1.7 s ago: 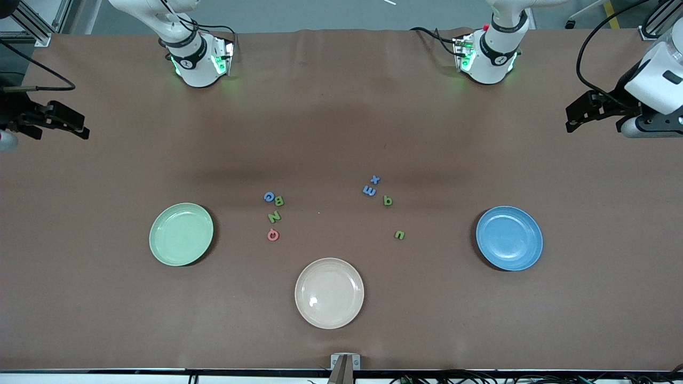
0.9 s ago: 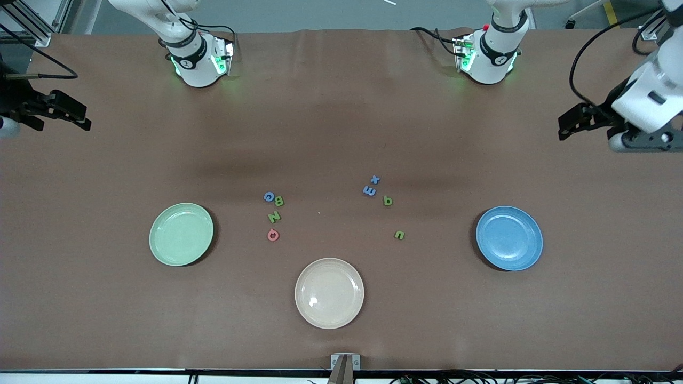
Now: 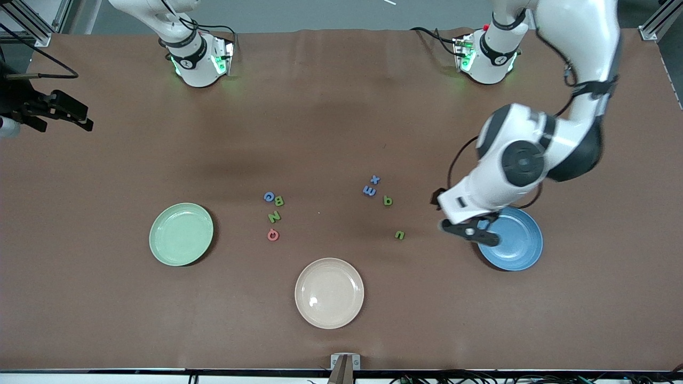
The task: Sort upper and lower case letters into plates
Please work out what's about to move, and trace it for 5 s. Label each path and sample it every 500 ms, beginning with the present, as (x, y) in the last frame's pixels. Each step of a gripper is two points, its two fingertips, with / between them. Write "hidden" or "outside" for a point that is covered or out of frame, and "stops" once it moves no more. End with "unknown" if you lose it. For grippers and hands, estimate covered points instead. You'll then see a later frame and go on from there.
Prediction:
green lowercase n: (399, 235) hidden hidden hidden hidden hidden hidden hidden hidden hidden (516, 243)
robot's left gripper: (440, 208)/(473, 218) (399, 221)/(424, 232) (390, 223)/(409, 234) (390, 229)/(408, 240) (392, 231)/(406, 239) (410, 241)/(418, 245) (476, 238)/(484, 241) (505, 235)/(514, 238) (510, 238)/(518, 240) (512, 241)/(521, 243) (478, 237)/(505, 244)
robot's right gripper: (49, 129)/(91, 128) (76, 157)/(114, 156) (128, 189)/(164, 190) (204, 214)/(236, 218) (240, 231)/(269, 234) (254, 232)/(281, 236) (262, 232)/(287, 236) (266, 231)/(288, 235) (270, 235)/(282, 237) (251, 239)/(261, 241) (189, 232)/(200, 233)

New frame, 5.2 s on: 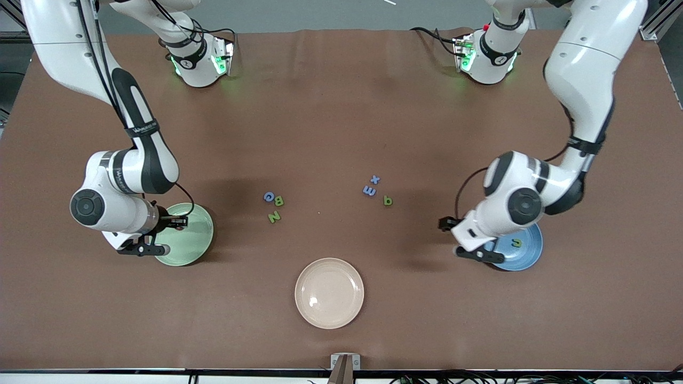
green letter N: (274, 217) (274, 217) (274, 217) (274, 217) hidden (274, 217) (274, 217) hidden hidden (246, 224) (200, 228)
green lowercase b: (387, 201) hidden hidden hidden hidden hidden hidden hidden hidden hidden (501, 240)
robot's left gripper: (443, 229)/(472, 234) (390, 207)/(418, 205) (386, 206)/(410, 203) (380, 204)/(403, 201) (377, 201)/(397, 199) (383, 202)/(391, 201) (403, 220)/(411, 219) (465, 233)/(474, 233) (500, 235)/(509, 236) (489, 234)/(517, 236) (440, 225)/(470, 223)
robot's right gripper: (175, 224)/(186, 224) (183, 220)/(193, 220) (179, 222)/(199, 222) (210, 220)/(238, 224) (247, 218)/(273, 226) (265, 215)/(291, 219) (261, 220)/(287, 216) (263, 218)/(284, 214) (269, 217)/(280, 215) (255, 221)/(265, 220) (194, 228)/(204, 226)

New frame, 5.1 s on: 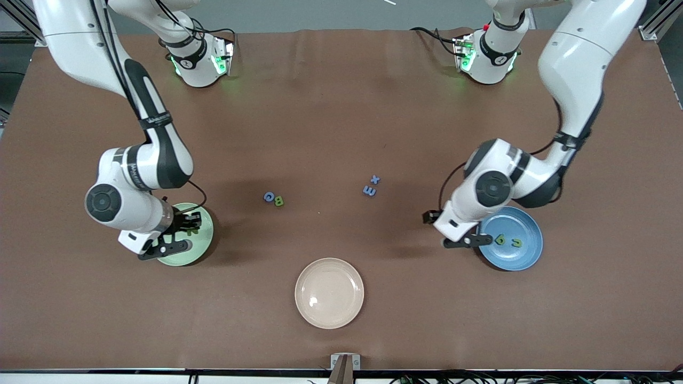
robot's left gripper: (431, 222)/(460, 219) (389, 206)/(416, 197) (370, 202)/(391, 191) (364, 200)/(380, 187) (365, 198)/(378, 188) (365, 198)/(378, 189) (362, 197)/(373, 188) (364, 197)/(370, 193) (391, 223)/(398, 219) (448, 234)/(456, 231) (493, 234)/(501, 231)
robot's right gripper: (187, 229)/(198, 226) (192, 229)/(201, 227) (192, 230)/(206, 227) (206, 228)/(233, 225) (247, 217)/(274, 217) (265, 212)/(292, 210) (271, 208)/(296, 206) (274, 203)/(297, 199) (269, 201)/(290, 197) (275, 201)/(286, 200) (259, 208)/(267, 208)

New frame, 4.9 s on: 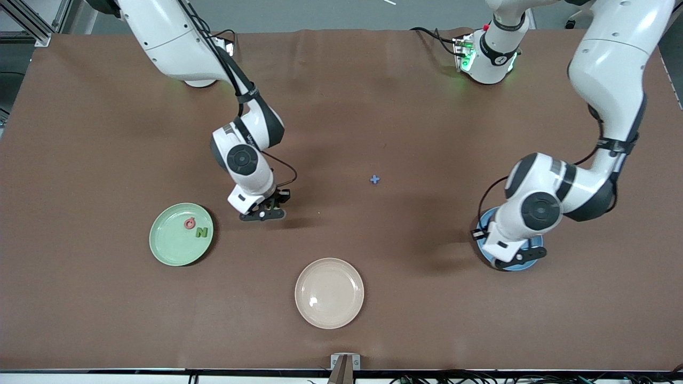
robot's left gripper: (483, 234)/(492, 232) (503, 230)/(511, 228) (510, 232)/(518, 231) (498, 231)/(517, 229) (452, 214)/(482, 210) (405, 196)/(431, 189) (378, 187)/(397, 178) (368, 184)/(383, 174) (367, 183)/(381, 174) (369, 183)/(376, 177) (372, 195)/(378, 190)
robot's right gripper: (269, 205)/(277, 205) (208, 215)/(217, 214) (163, 224)/(171, 222) (166, 228)/(173, 225) (159, 229)/(180, 223) (195, 217)/(224, 214) (234, 204)/(261, 206) (245, 201)/(268, 204) (256, 197)/(278, 199) (257, 195)/(277, 198) (260, 194)/(273, 196)

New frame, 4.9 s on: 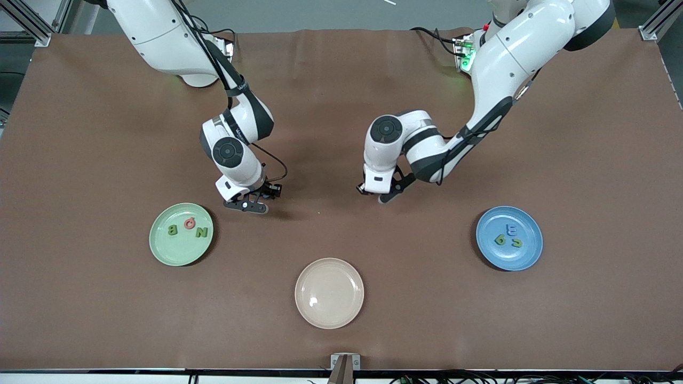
robot's left gripper: (370, 192)/(376, 187) (402, 217)/(409, 213) (457, 227)/(465, 224) (487, 224)/(495, 222) (490, 223)/(498, 221) (489, 224)/(504, 220) (484, 231)/(513, 224) (517, 222)/(552, 215) (557, 209)/(597, 203) (567, 190)/(612, 183) (559, 185)/(604, 179)
robot's right gripper: (259, 194)/(274, 196) (262, 194)/(272, 196) (234, 209)/(245, 210) (186, 228)/(197, 227) (178, 236)/(188, 235) (178, 240)/(191, 239) (167, 244)/(195, 241) (166, 241)/(194, 238) (163, 243)/(191, 240) (146, 229)/(177, 227) (113, 206)/(149, 206)

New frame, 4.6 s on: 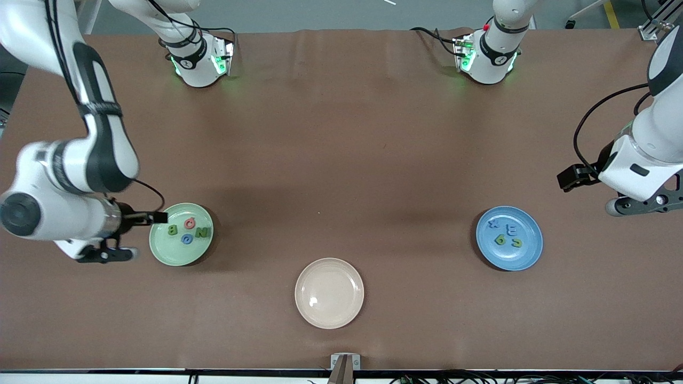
robot's left gripper: (566, 188)/(612, 181) (556, 184)/(602, 178) (546, 182)/(591, 178) (554, 169)/(598, 164) (582, 158)/(628, 152) (576, 143)/(623, 137) (572, 132)/(618, 127) (562, 135)/(607, 132) (554, 133)/(598, 131) (564, 132)/(608, 129) (561, 132)/(605, 129)
robot's right gripper: (134, 222)/(166, 220) (111, 206)/(147, 206) (81, 207)/(119, 209) (68, 204)/(105, 207) (67, 195)/(104, 195) (61, 179)/(100, 179) (47, 164)/(88, 164) (46, 163)/(87, 163) (50, 160)/(92, 160) (44, 149)/(87, 148) (43, 137)/(86, 136)

